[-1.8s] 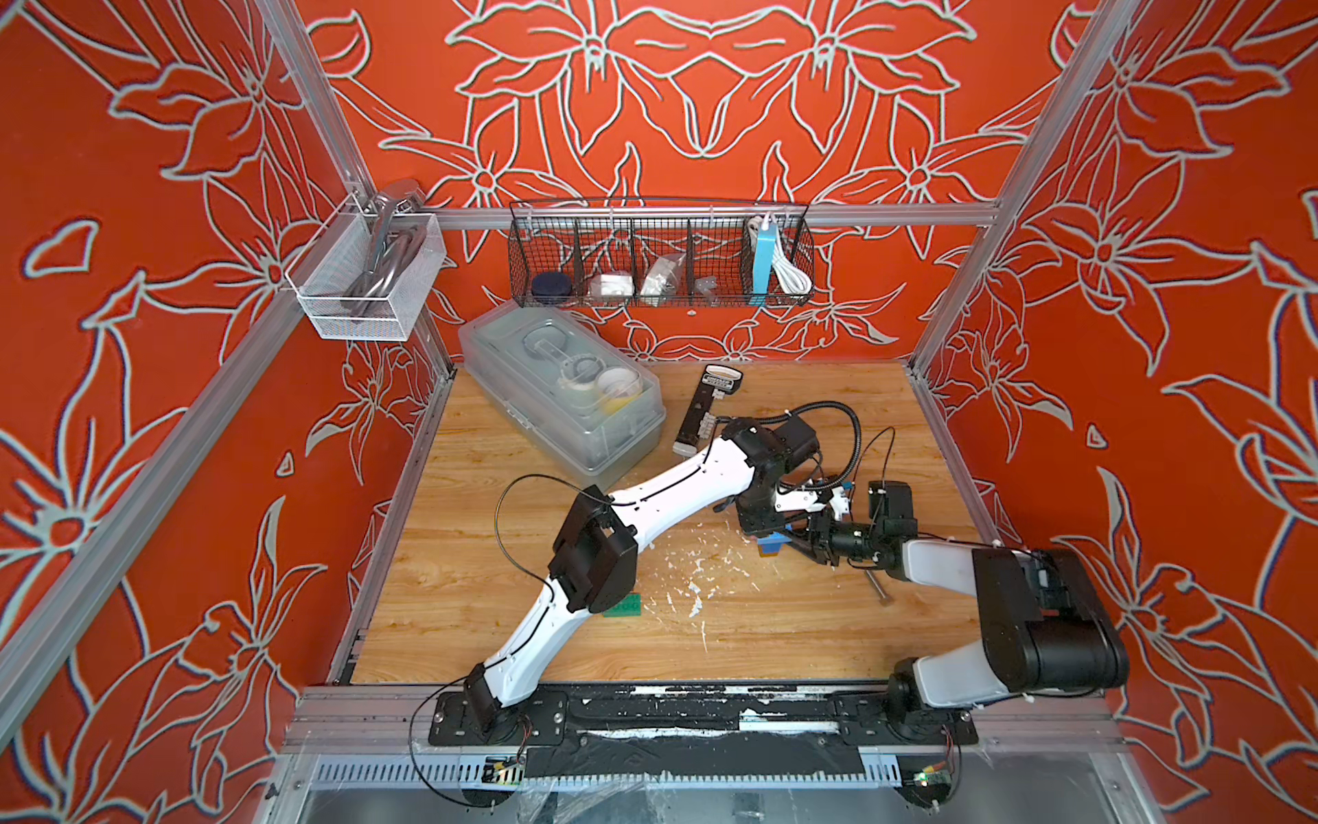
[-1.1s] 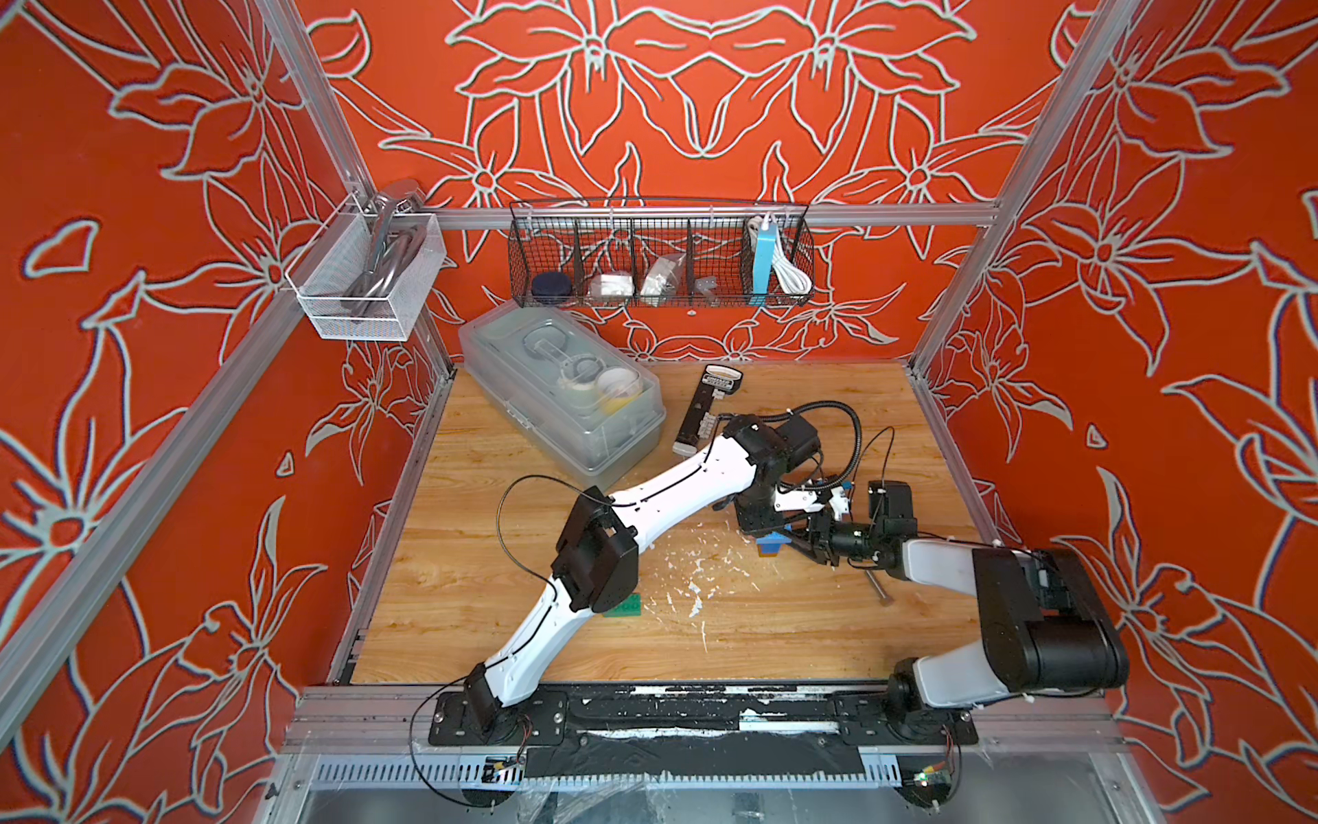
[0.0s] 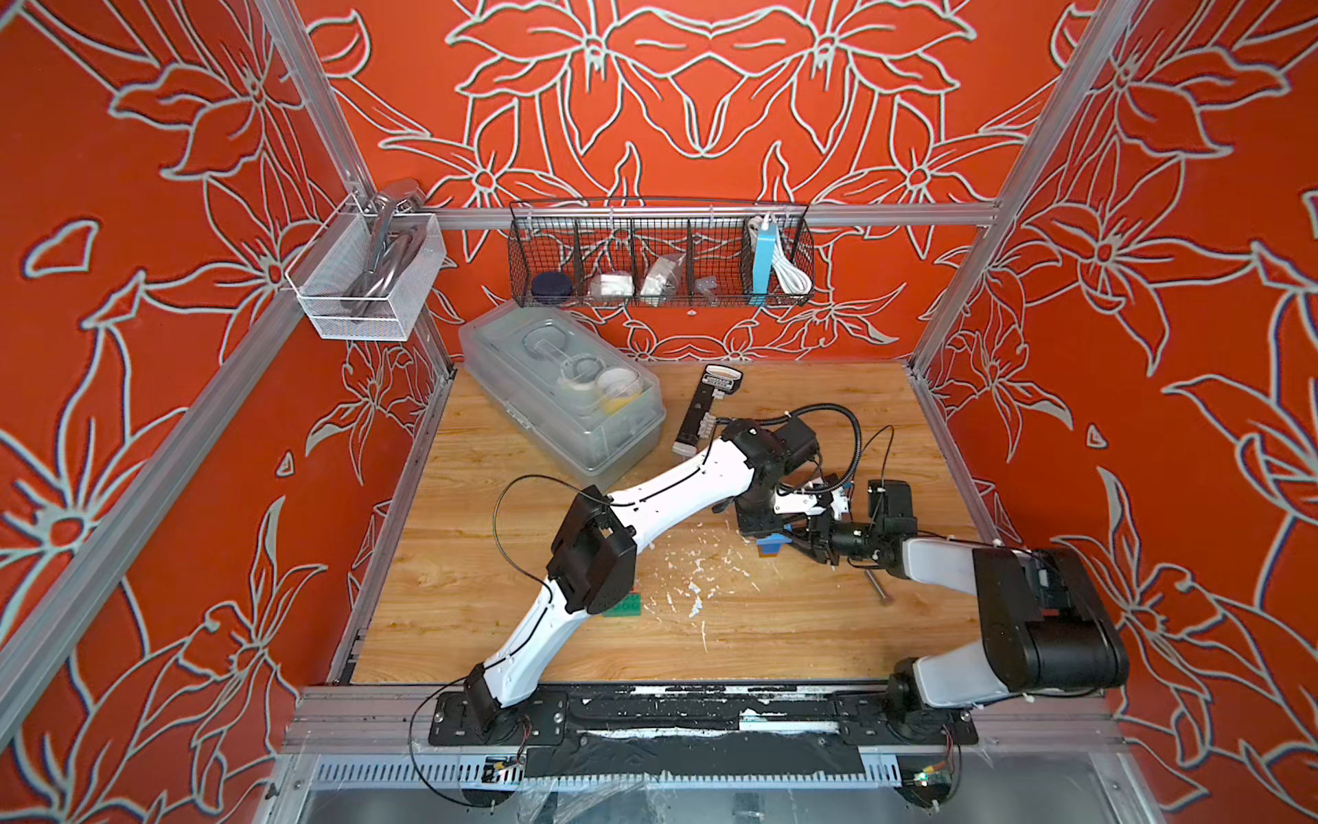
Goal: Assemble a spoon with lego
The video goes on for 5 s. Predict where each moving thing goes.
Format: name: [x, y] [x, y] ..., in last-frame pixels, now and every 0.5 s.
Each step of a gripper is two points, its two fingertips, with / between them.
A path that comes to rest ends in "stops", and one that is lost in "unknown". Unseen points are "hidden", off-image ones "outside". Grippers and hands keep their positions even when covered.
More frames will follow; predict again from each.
robot's left gripper: [759, 520]/[762, 535] [759, 521]/[762, 536] [758, 521]/[760, 536] [758, 521]/[760, 536] [753, 517]/[760, 554] [755, 512]/[763, 558] [753, 491]/[766, 543] [622, 435]/[669, 459] [514, 506]/[563, 489] stops
robot's right gripper: [774, 527]/[781, 537] [774, 527]/[780, 537] [774, 528]/[780, 537] [774, 527]/[780, 536] [775, 528]/[782, 539] [776, 527]/[789, 545] [789, 520]/[808, 536] [782, 527]/[819, 520] [657, 607]/[685, 573] [620, 624]/[638, 592] [616, 619]/[626, 599]

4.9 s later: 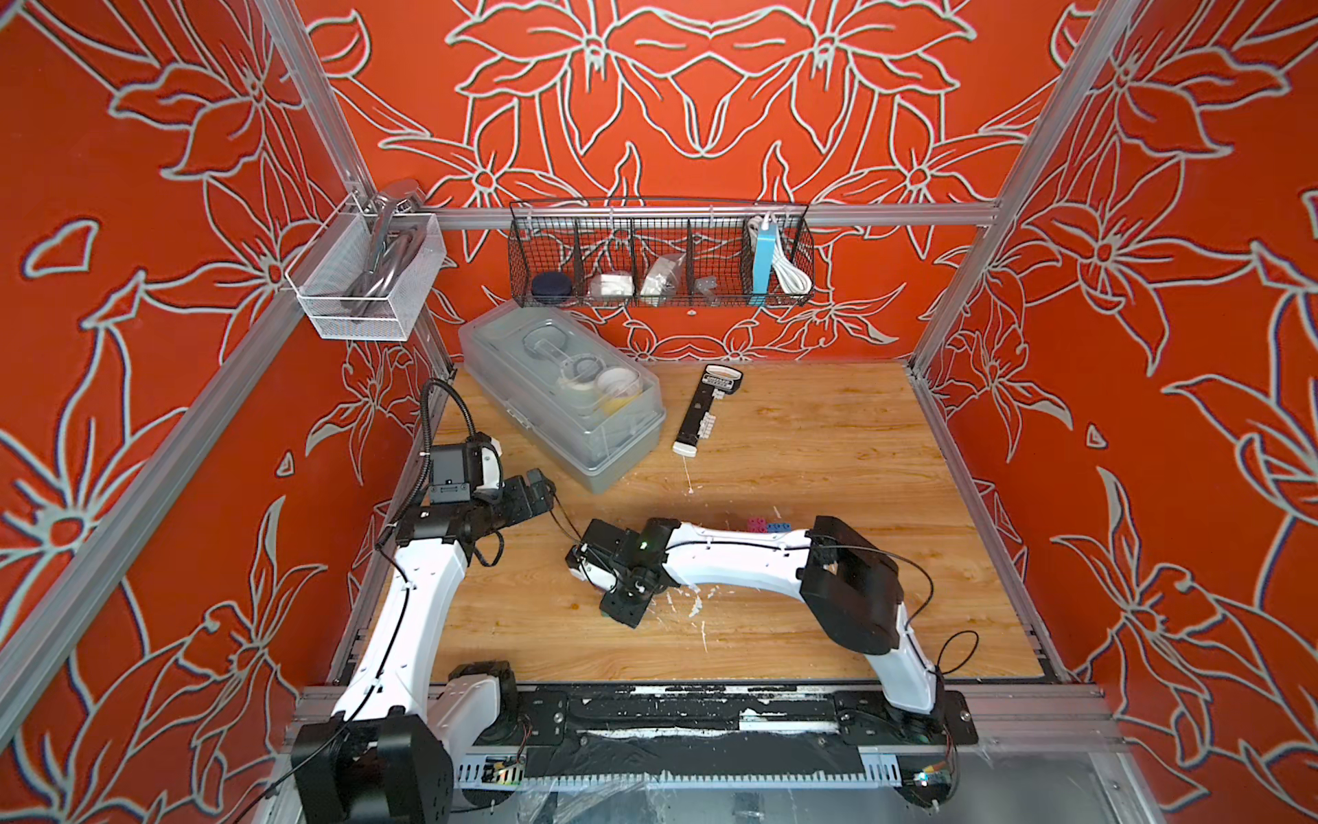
robot's left gripper: [505, 507]/[552, 487] [519, 503]/[564, 486] [554, 504]/[597, 496] [559, 505]/[602, 499] [562, 504]/[605, 501] [573, 505]/[615, 508] [614, 524]/[653, 541] [646, 543]/[680, 578] stops
robot's right gripper: [614, 620]/[626, 597] [646, 609]/[653, 593] [707, 618]/[715, 602] [702, 619]/[714, 598] [706, 607]/[715, 592] [790, 539]/[798, 522] [805, 542]/[803, 523] [787, 525]/[783, 508] stops

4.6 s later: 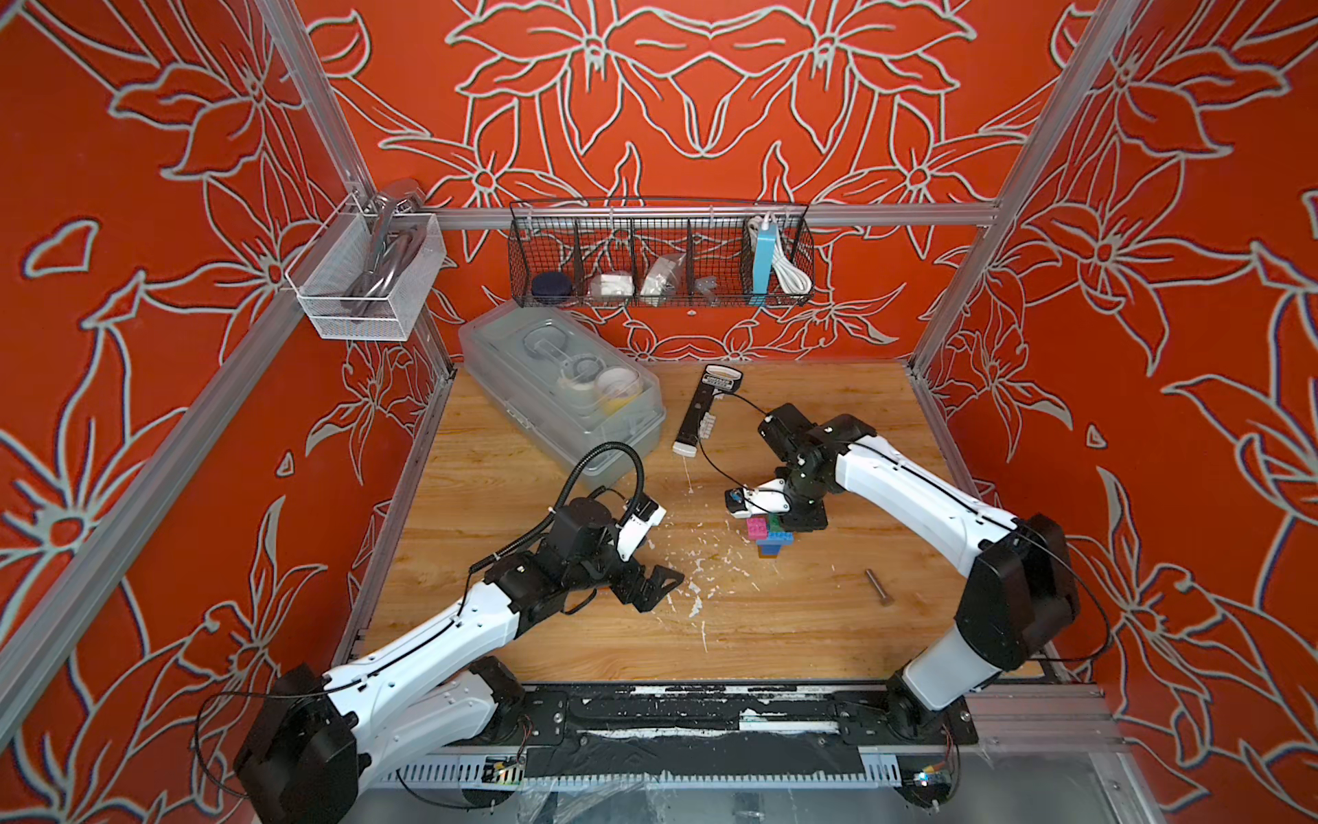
robot's left gripper: [647, 542]/[681, 579] [646, 541]/[681, 578] [646, 542]/[681, 579] [646, 542]/[681, 580] [646, 543]/[680, 580] [645, 543]/[679, 581] [645, 544]/[680, 582] [644, 544]/[679, 582] [642, 544]/[678, 582] [617, 549]/[663, 572] [582, 587]/[634, 594]
robot's right gripper: [788, 528]/[785, 512] [787, 529]/[784, 513] [785, 531]/[783, 515] [784, 533]/[781, 517] [783, 536]/[780, 520] [782, 538]/[779, 522] [777, 534]/[774, 519] [776, 539]/[773, 515] [775, 540]/[772, 507] [780, 502]/[792, 466] [785, 477]/[815, 441]

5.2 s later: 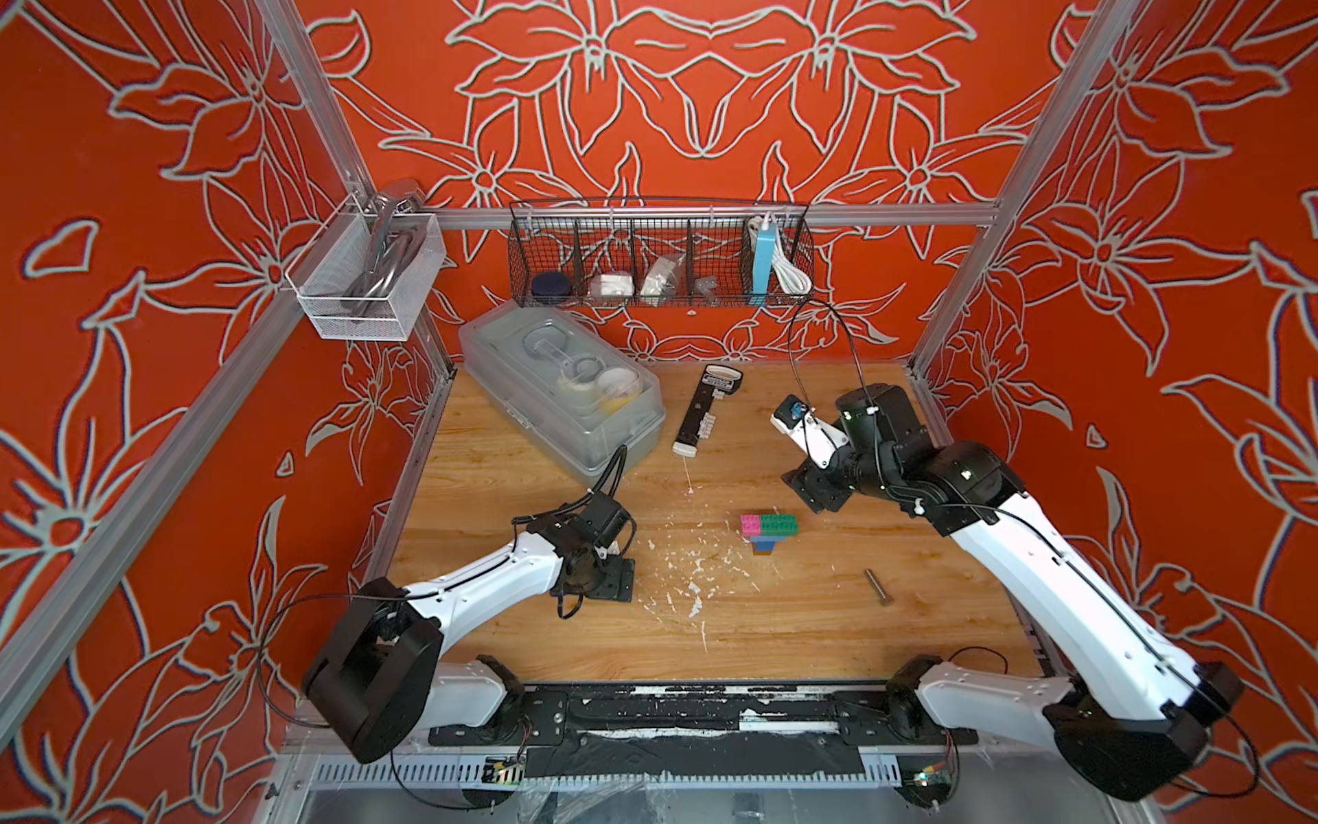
red lego brick: hidden hidden hidden [675, 581] [675, 581] hidden hidden hidden [754, 501] [772, 513] [768, 513]
robot's left gripper: [579, 585]/[628, 588] [608, 576]/[639, 578] [661, 577]/[696, 585] [579, 521]/[624, 520] [551, 544]/[596, 538] [554, 542]/[598, 537] [554, 542]/[598, 536] [556, 540]/[599, 536] [570, 539]/[611, 539] [620, 555]/[657, 575] [623, 552]/[660, 573]
robot's right gripper: [784, 478]/[815, 442] [782, 479]/[813, 443] [782, 479]/[813, 443] [724, 519]/[741, 486] [675, 582]/[682, 562] [667, 588]/[674, 569] [668, 590]/[675, 572] [674, 587]/[680, 572] [753, 514]/[756, 496] [778, 522]/[774, 505] [774, 519]/[769, 504]

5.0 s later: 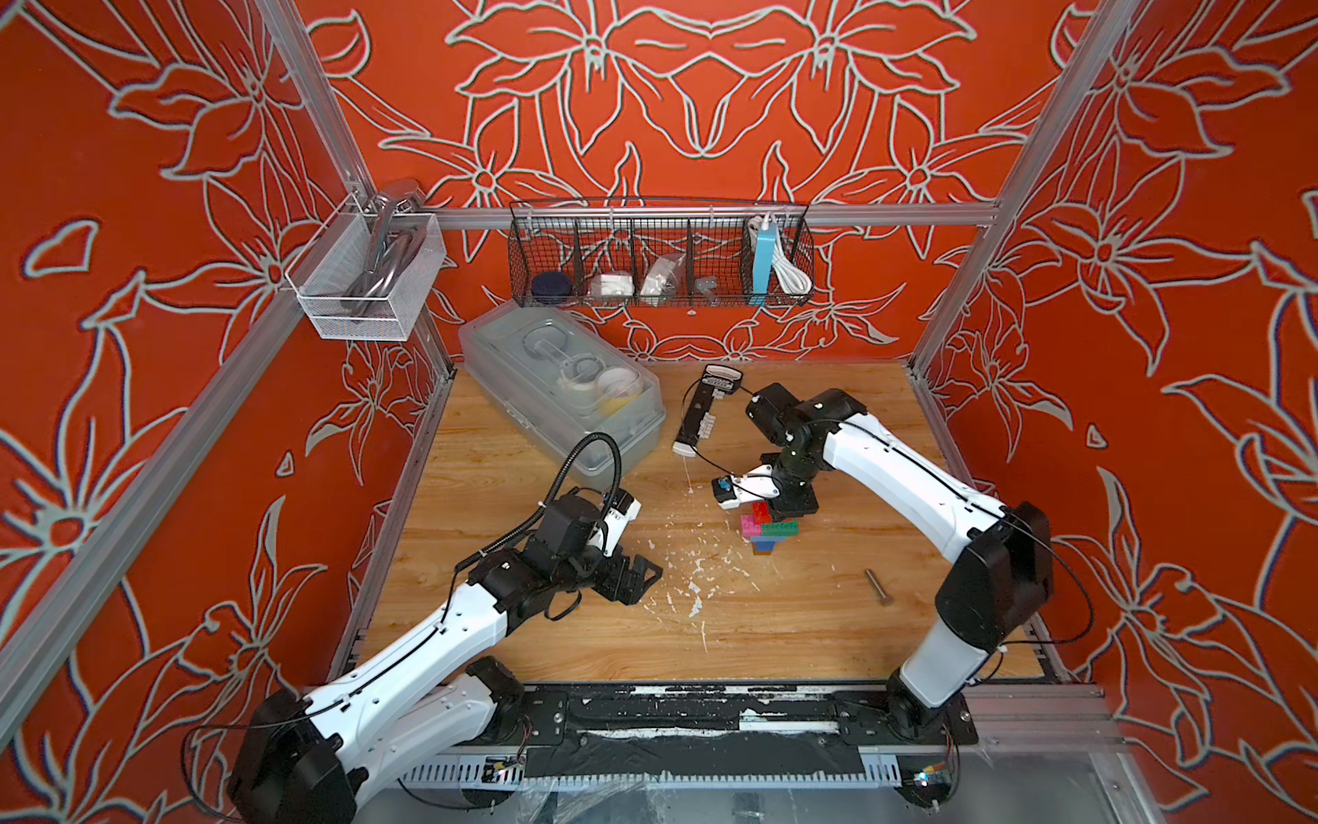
robot's left gripper: [623, 552]/[660, 573] [622, 551]/[659, 572] [621, 551]/[659, 573] [621, 551]/[658, 574] [619, 552]/[657, 575] [618, 550]/[657, 575] [617, 552]/[656, 577] [616, 552]/[655, 578] [614, 553]/[654, 578] [598, 553]/[645, 573] [587, 556]/[630, 565]
robot's right gripper: [774, 519]/[769, 504] [773, 526]/[769, 510] [773, 525]/[769, 510] [773, 527]/[769, 511] [772, 528]/[768, 513] [771, 533]/[767, 518] [771, 530]/[767, 515] [769, 544]/[764, 522] [769, 550]/[762, 508] [771, 514]/[776, 463] [779, 470]/[817, 423]

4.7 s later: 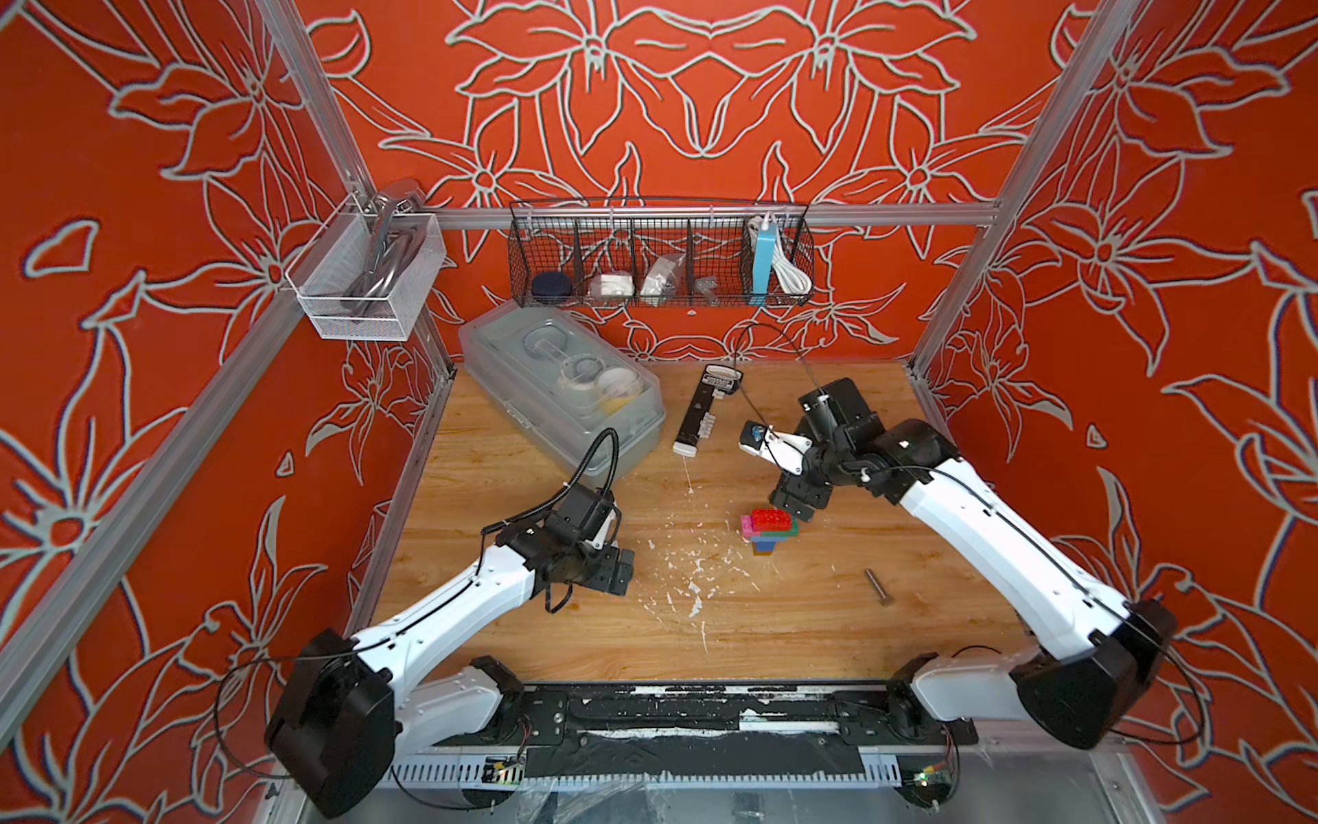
small white lego brick: hidden hidden [622, 564] [656, 573] [665, 575] hidden hidden hidden hidden hidden [772, 511]
robot's left gripper: [583, 561]/[631, 573] [592, 548]/[629, 556] [609, 553]/[624, 557] [658, 558]/[685, 566] [576, 515]/[609, 513] [554, 537]/[587, 532] [555, 536]/[587, 532] [556, 536]/[589, 532] [575, 536]/[607, 537] [622, 552]/[652, 562] [626, 553]/[656, 564]
robot's right gripper: [771, 498]/[791, 445] [780, 469]/[819, 423] [781, 468]/[820, 422] [773, 480]/[812, 437] [712, 531]/[735, 490] [673, 589]/[681, 560] [664, 588]/[670, 567] [662, 582]/[667, 567] [725, 497]/[731, 481] [789, 502]/[788, 484] [779, 517]/[775, 500]

